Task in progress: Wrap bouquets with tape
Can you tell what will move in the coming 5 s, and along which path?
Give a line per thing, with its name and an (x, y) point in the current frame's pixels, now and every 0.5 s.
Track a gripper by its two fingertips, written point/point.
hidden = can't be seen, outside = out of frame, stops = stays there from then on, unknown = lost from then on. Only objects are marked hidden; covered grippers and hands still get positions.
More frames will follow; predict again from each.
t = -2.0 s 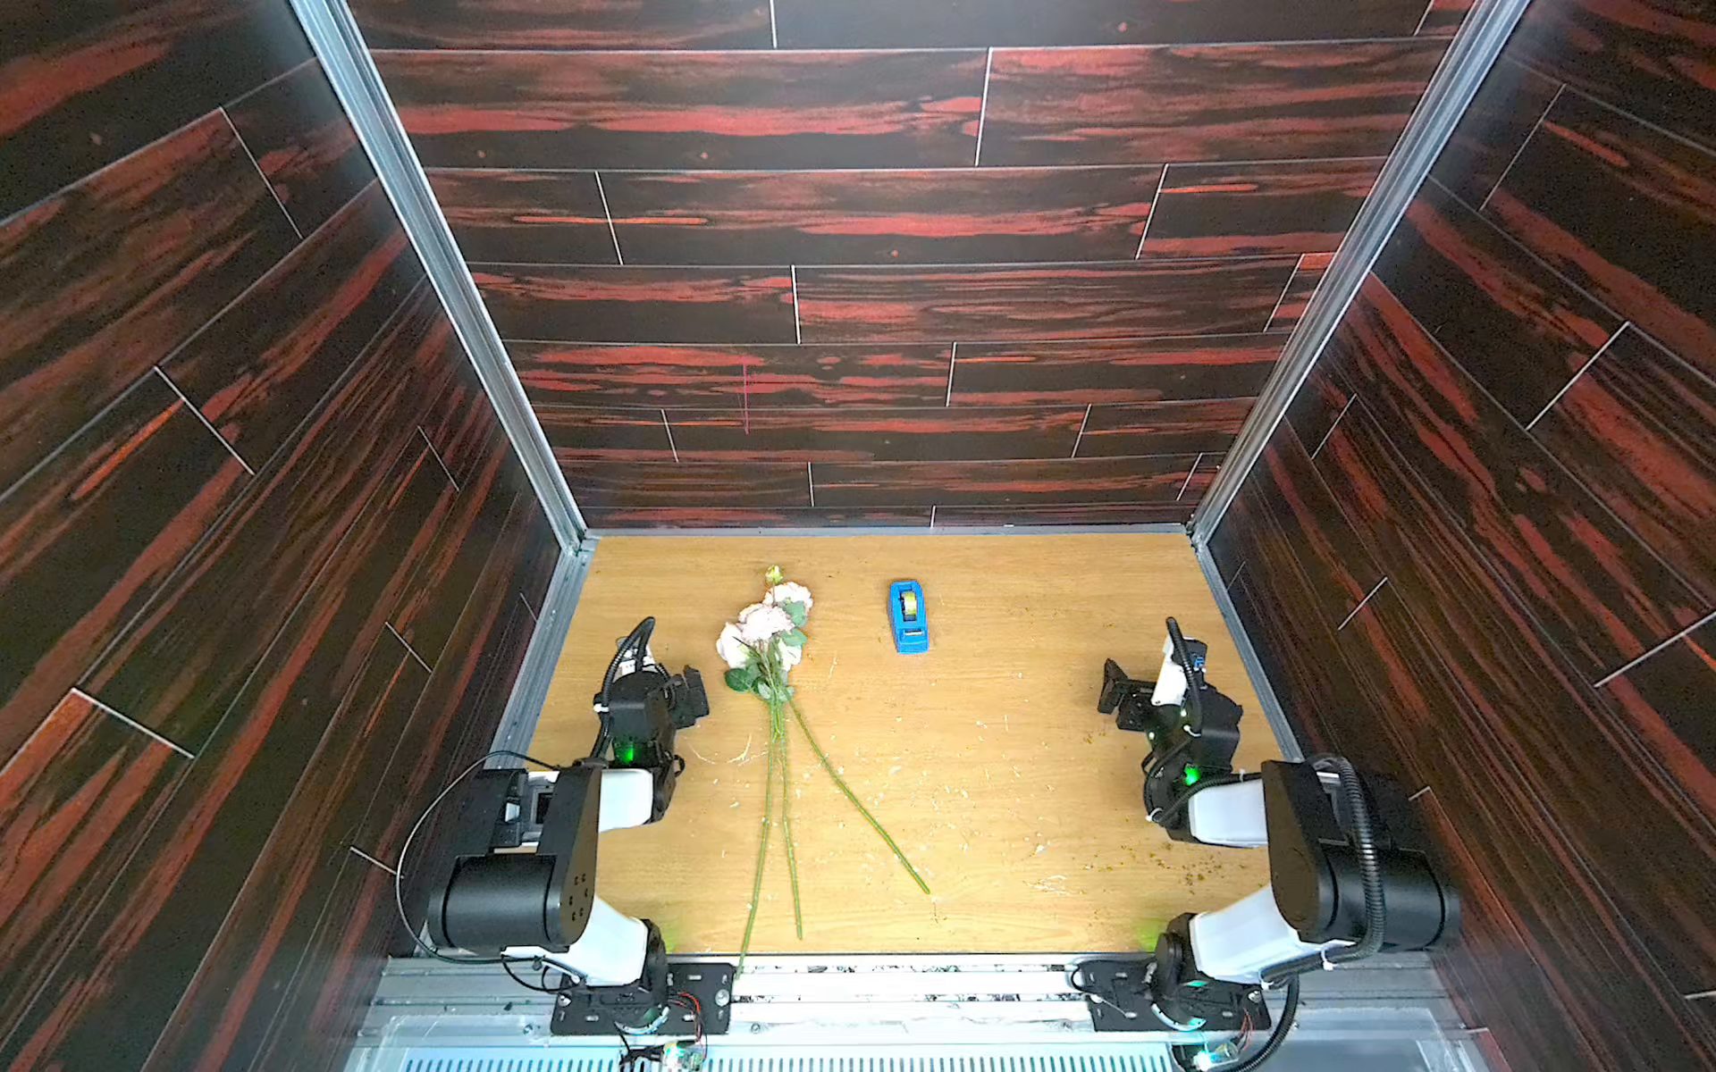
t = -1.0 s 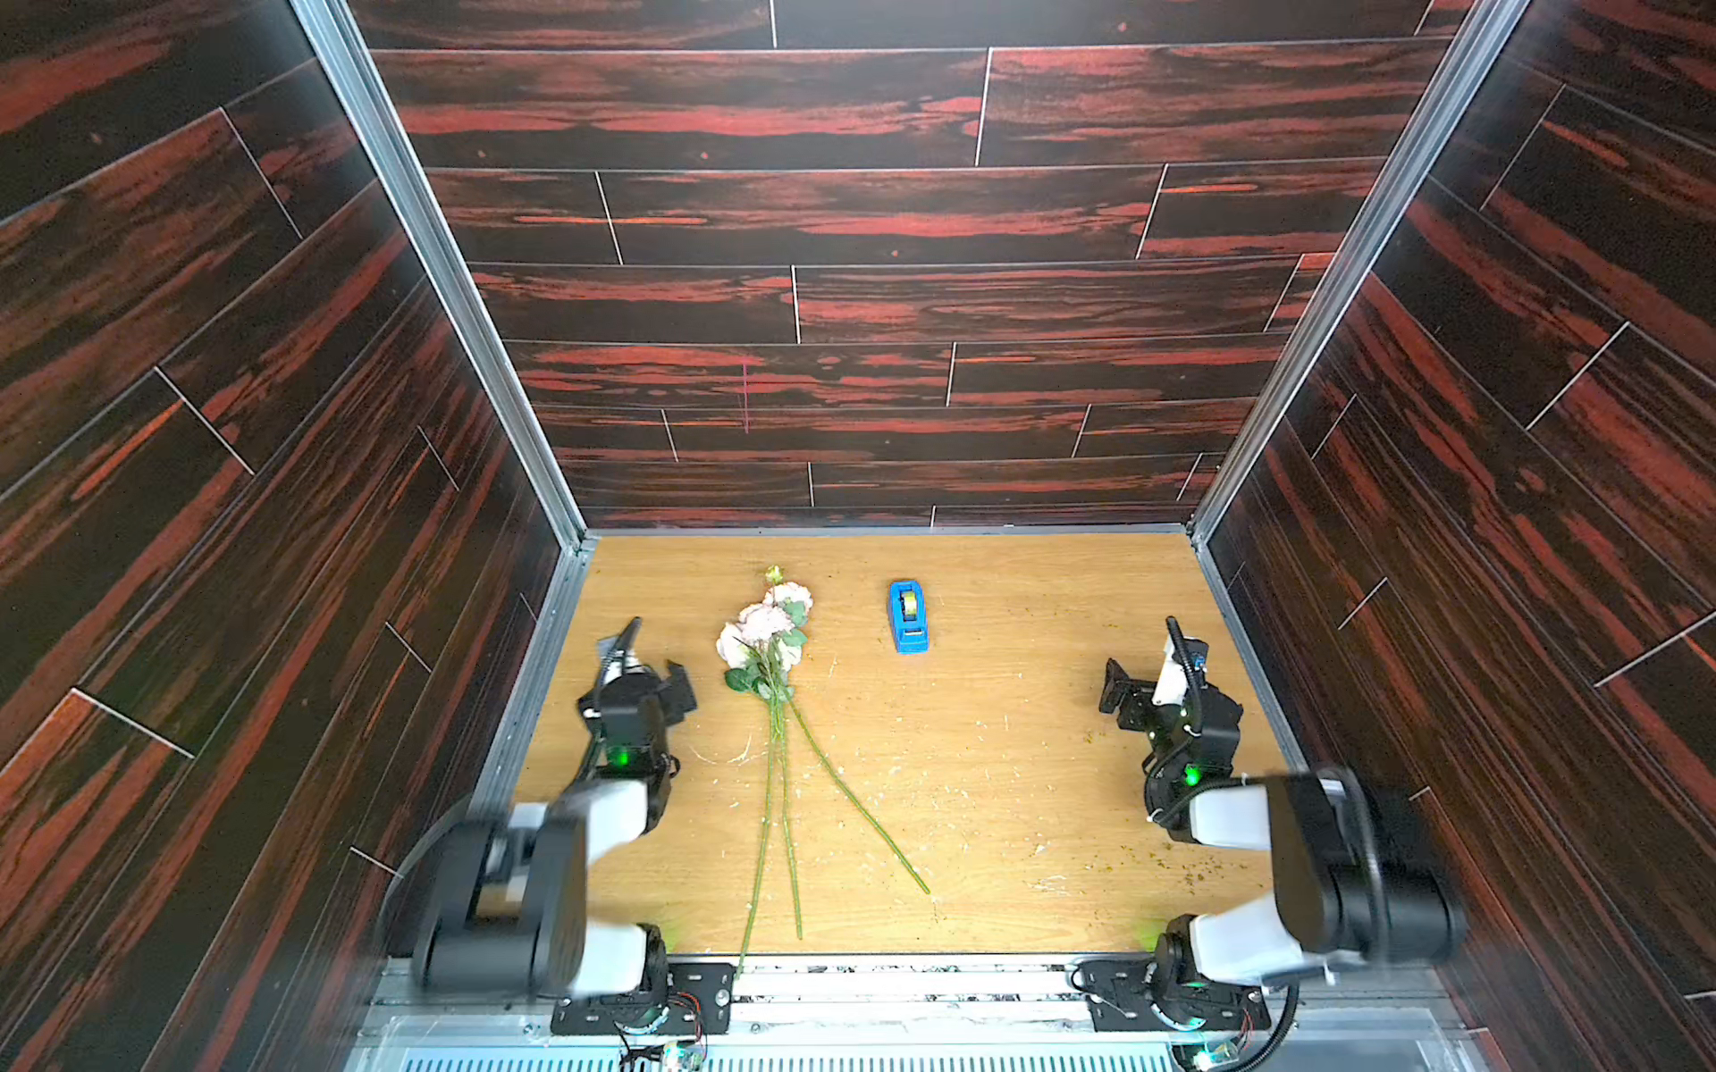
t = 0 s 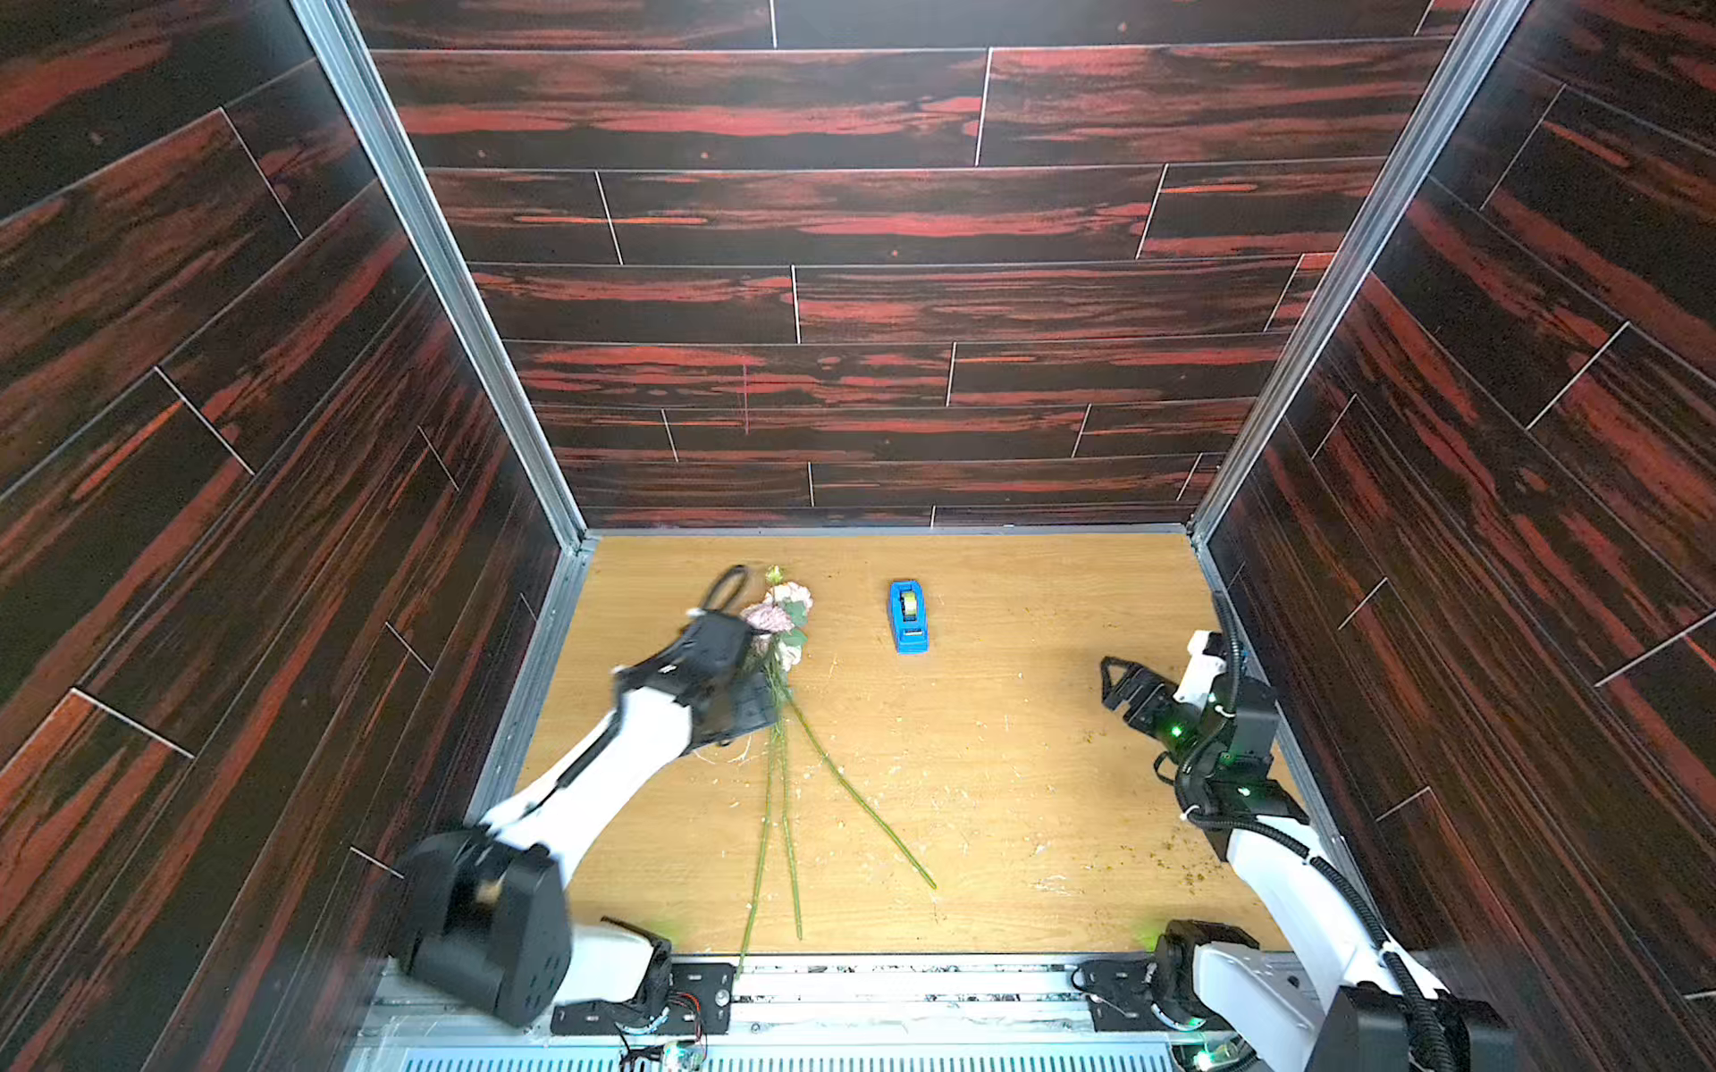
pale pink flower bouquet: (780, 708) (780, 708) (780, 708) (778, 707) (811, 701) (917, 691) (951, 693) (965, 681) stops
robot's left gripper: (695, 730)/(756, 708) (741, 717)/(797, 698) (756, 725)/(803, 709) (771, 725)/(795, 716) (767, 691)/(773, 690) (852, 694)/(856, 699) (915, 702)/(915, 707) (934, 682)/(935, 687) (922, 672)/(936, 710) (881, 587)/(908, 627) (836, 527)/(866, 541)
robot's right gripper: (1105, 661)/(1153, 686) (1091, 657)/(1134, 680) (1090, 658)/(1132, 682) (1089, 659)/(1131, 682) (1090, 657)/(1132, 679) (1146, 616)/(1198, 645) (1222, 650)/(1289, 687) (1219, 685)/(1288, 724) (1188, 683)/(1251, 717) (1133, 627)/(1172, 649) (974, 576)/(990, 588)

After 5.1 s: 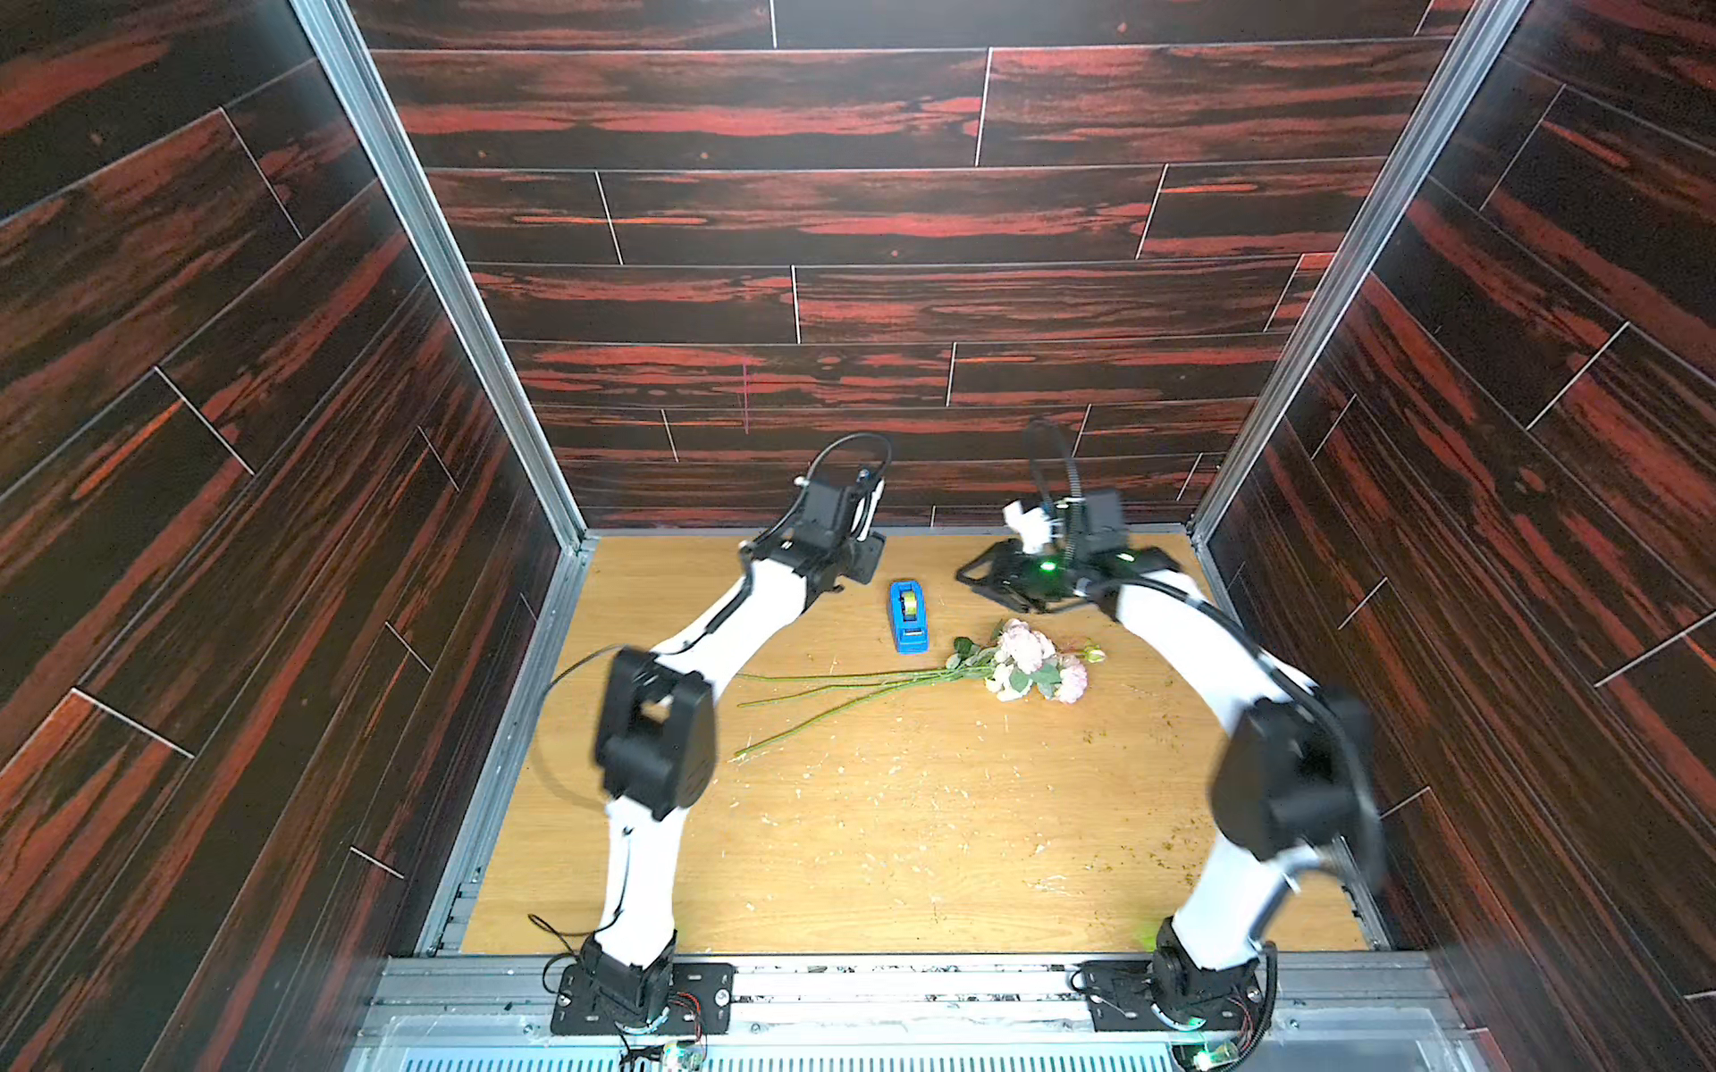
robot's left gripper: (845, 533)/(873, 544) (861, 584)/(881, 586) (865, 605)/(885, 605) (871, 591)/(891, 589) stops
robot's right gripper: (958, 574)/(973, 586) (914, 599)/(928, 609) (914, 607)/(927, 615) (912, 616)/(926, 625) (910, 615)/(920, 622) (909, 615)/(918, 622) (908, 617)/(912, 621) stops

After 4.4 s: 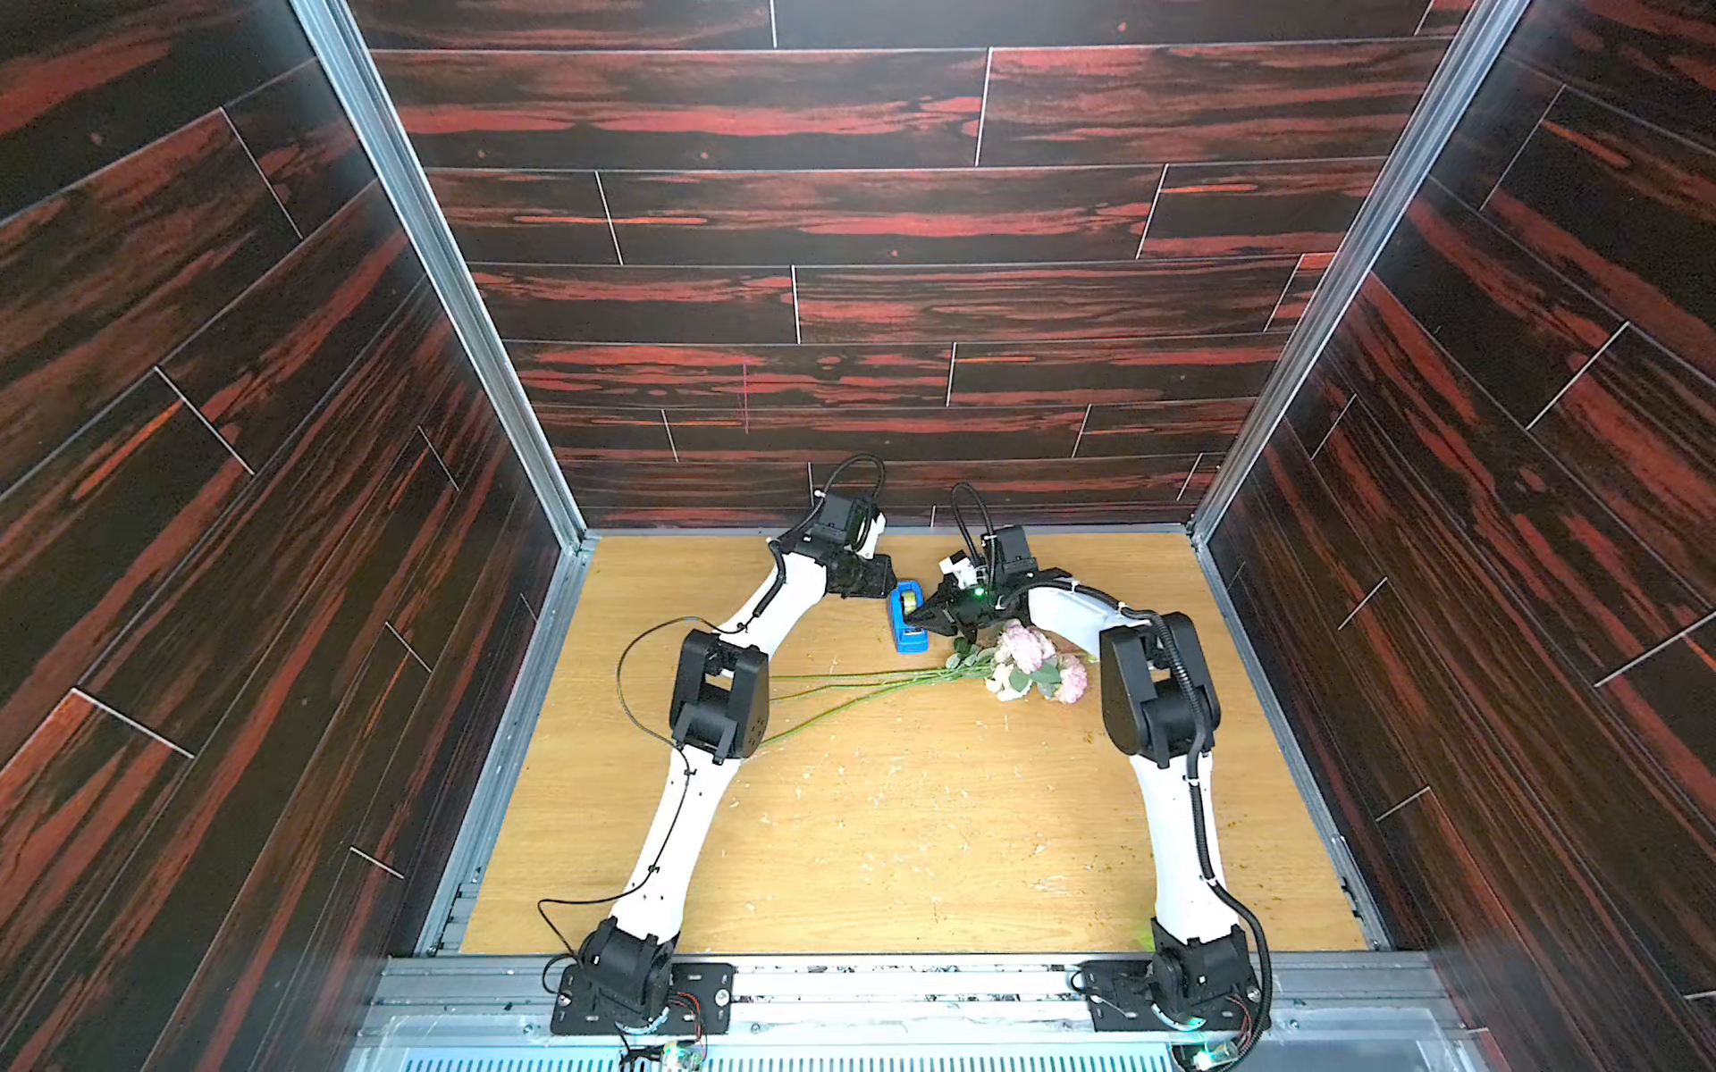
robot's left gripper: (873, 584)/(891, 585) (873, 583)/(891, 585) (872, 582)/(891, 584) (859, 604)/(878, 608) (844, 629)/(867, 644) (848, 648)/(857, 682) (857, 673)/(862, 709) (856, 678)/(861, 712) (857, 684)/(860, 704) (863, 680)/(864, 683) (877, 674)/(877, 677)
robot's right gripper: (907, 618)/(908, 619) (907, 610)/(907, 611) (909, 622)/(909, 623) (907, 650)/(908, 650) (909, 644)/(909, 645) (912, 649)/(912, 649) (916, 648)/(916, 648) (919, 657)/(919, 657) (923, 665)/(923, 665) (930, 665)/(931, 665) (934, 680)/(934, 680)

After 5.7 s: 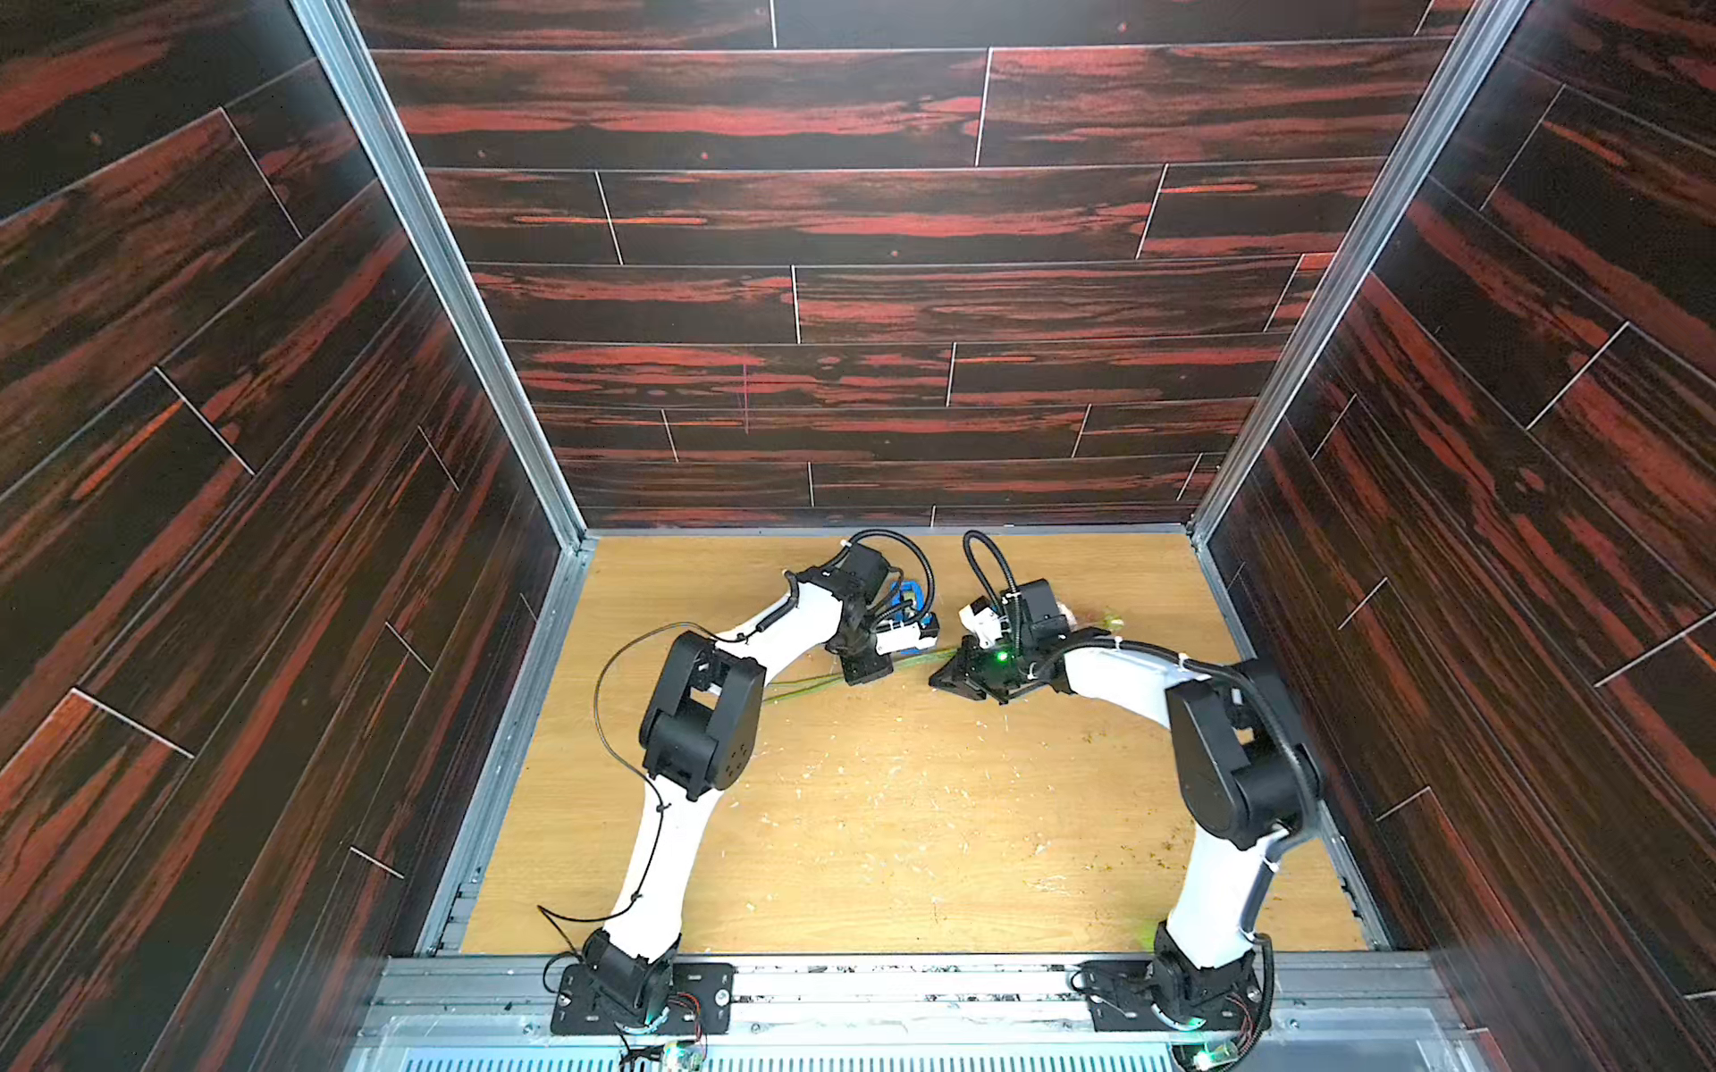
robot's right gripper: (931, 682)/(932, 682) (932, 679)/(940, 683) (956, 680)/(986, 677) (960, 700)/(965, 688) (939, 634)/(941, 615) (937, 646)/(937, 620) (936, 652)/(936, 626) (929, 644)/(929, 619) (923, 648)/(923, 627) stops

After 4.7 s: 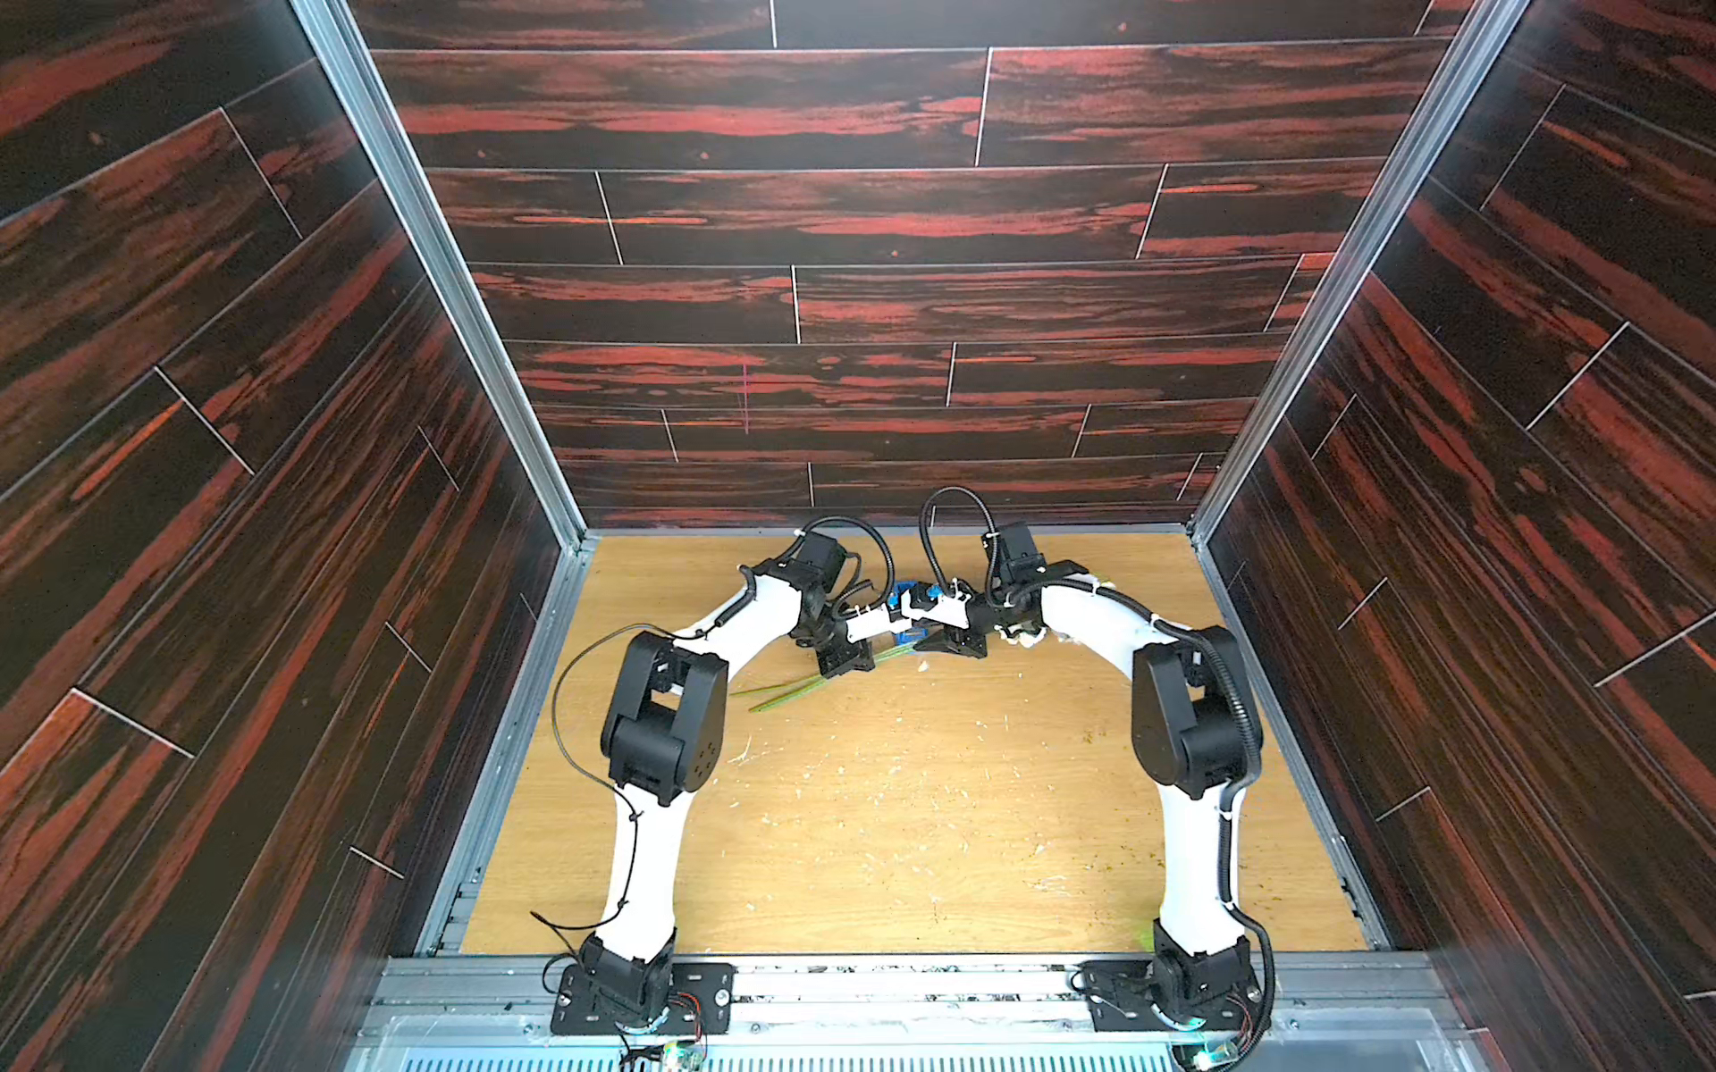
pale pink flower bouquet: (965, 632) (971, 637) (977, 642) (981, 658) (979, 664) (979, 665) (981, 662) (981, 657) (975, 647) stops
robot's left gripper: (872, 665)/(873, 668) (872, 661)/(873, 664) (871, 659)/(872, 662) (869, 645)/(875, 665) (863, 649)/(871, 682) (861, 654)/(870, 687) (864, 668)/(872, 698) (865, 680)/(865, 683) (848, 669)/(849, 672) (861, 638)/(861, 641) (864, 628)/(864, 631)
robot's right gripper: (917, 646)/(915, 626) (915, 643)/(915, 634) (915, 643)/(915, 638) (919, 661)/(919, 657) (918, 673)/(917, 669) (919, 671)/(918, 667) (919, 669)/(918, 664) (917, 666)/(916, 662) (939, 651)/(940, 624) (962, 563)/(979, 517) (948, 604)/(954, 578)

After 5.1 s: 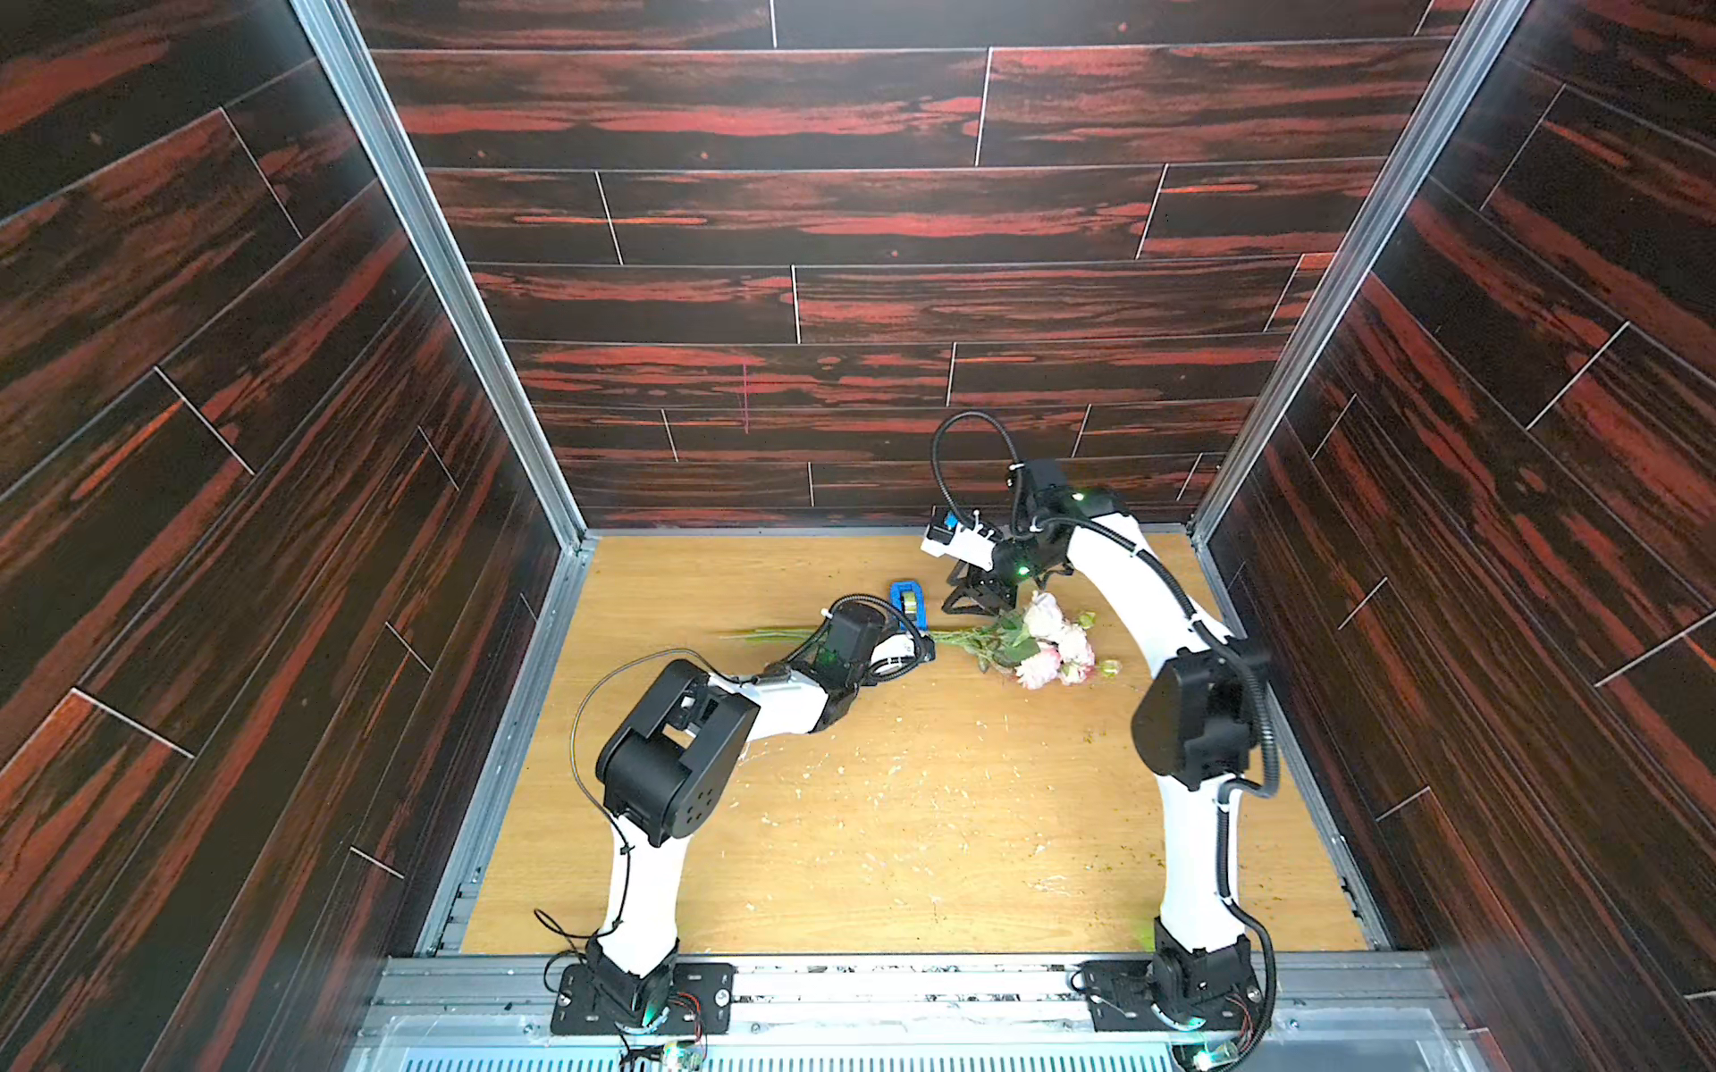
robot's left gripper: (864, 627)/(864, 630) (865, 621)/(866, 625) (867, 623)/(867, 627) (868, 624)/(868, 627) (863, 623)/(864, 626) (867, 617)/(876, 646) (802, 587)/(818, 609) (815, 585)/(828, 606) (838, 632)/(850, 668) (855, 654)/(862, 683) (859, 682)/(860, 686)
robot's right gripper: (945, 608)/(950, 584) (934, 633)/(939, 611) (936, 641)/(940, 619) (938, 637)/(941, 616) (932, 637)/(932, 635) (939, 650)/(939, 646) (930, 641)/(930, 637) (922, 639)/(921, 635) (930, 643)/(929, 639) (927, 637)/(927, 633) (935, 654)/(934, 626)

